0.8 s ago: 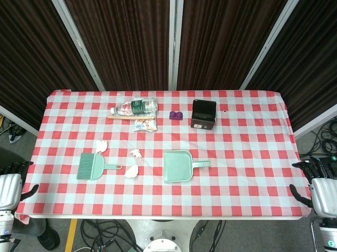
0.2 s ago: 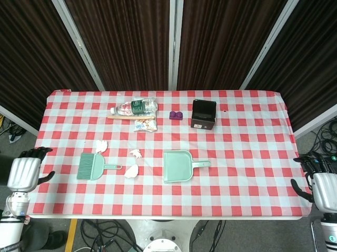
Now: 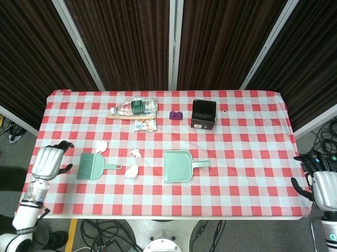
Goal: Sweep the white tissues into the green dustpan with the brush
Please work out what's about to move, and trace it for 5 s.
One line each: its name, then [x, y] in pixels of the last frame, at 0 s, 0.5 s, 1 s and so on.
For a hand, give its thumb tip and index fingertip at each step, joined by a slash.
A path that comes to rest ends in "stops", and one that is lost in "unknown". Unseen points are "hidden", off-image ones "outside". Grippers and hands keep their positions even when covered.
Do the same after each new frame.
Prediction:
green hand brush: [96, 166] [96, 166] [96, 166] [97, 166] [98, 166] [92, 162] [82, 159] [80, 160] [80, 160] [79, 160] [84, 155]
left robot hand: [72, 165]/[73, 145] [103, 162]/[108, 149] [110, 167]/[115, 156] [111, 168]/[117, 157] [112, 168]/[118, 157] [103, 163]/[106, 152] [92, 160]/[93, 149] [90, 160]/[91, 150] [90, 161]/[91, 151] [90, 161]/[91, 151] [94, 156]/[96, 146]
right robot hand: [292, 178]/[294, 157] [295, 177]/[297, 157] [295, 177]/[298, 157] [296, 178]/[298, 158] [295, 178]/[296, 158] [268, 174]/[265, 155] [230, 170]/[225, 155] [210, 171]/[204, 157] [203, 170]/[198, 158] [200, 168]/[194, 158] [198, 166]/[192, 155]

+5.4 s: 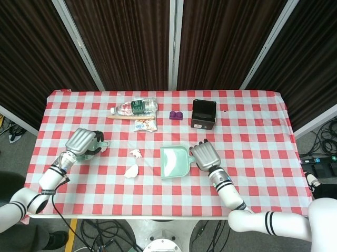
green hand brush: [90, 149] [117, 155] [134, 163] [133, 164] [130, 164] [148, 165] [152, 163] [147, 160] [124, 155] [108, 154] [106, 155]
green dustpan: [179, 162] [172, 163] [164, 163] [162, 163] [161, 164] stops
crumpled white tissue: [102, 146] hidden hidden hidden [137, 164] [150, 164] [156, 164] [156, 164] stops
small crumpled white tissue: [136, 153] [136, 153] hidden hidden [144, 156] [154, 157] hidden [159, 155] stops
oval white tissue wad: [132, 171] [132, 171] [134, 175] [134, 176] [134, 176] [148, 176] [155, 174] stops
left robot hand: [101, 149]/[102, 139] [127, 156]/[130, 147] [141, 165]/[144, 155] [139, 166]/[142, 156] [135, 165]/[136, 155] [155, 164]/[156, 155] [160, 160]/[160, 150] [151, 157]/[151, 148] [131, 156]/[132, 147] [118, 159]/[121, 148] [86, 160]/[87, 144]
right robot hand: [197, 163]/[191, 151] [187, 162]/[182, 151] [179, 161]/[174, 151] [176, 161]/[171, 151] [175, 161]/[170, 151] [173, 161]/[168, 151] [175, 163]/[170, 151] [177, 163]/[169, 149] [185, 158]/[176, 139] [213, 152]/[204, 131] [247, 154]/[242, 130]

